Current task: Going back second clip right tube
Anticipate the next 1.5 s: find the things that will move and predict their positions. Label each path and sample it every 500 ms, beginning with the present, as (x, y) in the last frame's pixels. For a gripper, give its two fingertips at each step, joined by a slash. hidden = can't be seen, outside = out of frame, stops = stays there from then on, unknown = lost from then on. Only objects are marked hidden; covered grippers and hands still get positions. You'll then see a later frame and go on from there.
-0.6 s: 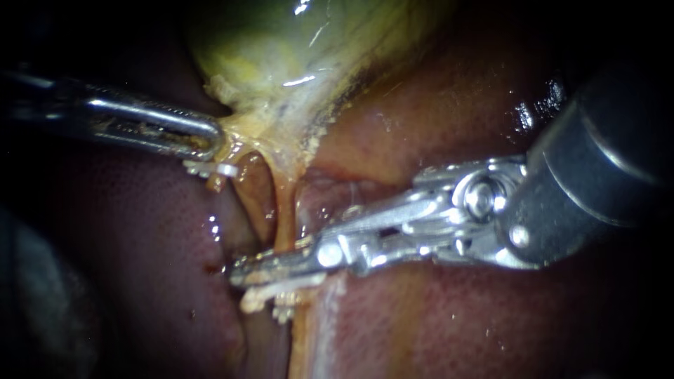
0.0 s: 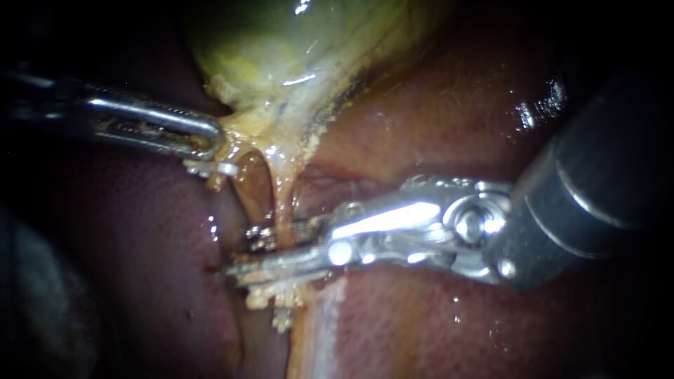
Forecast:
white surgical clip: (277, 264) (294, 259) stops
right gripper: (245, 235)/(224, 276) (287, 215)/(272, 268) (362, 197)/(351, 265) (404, 179)/(400, 252)

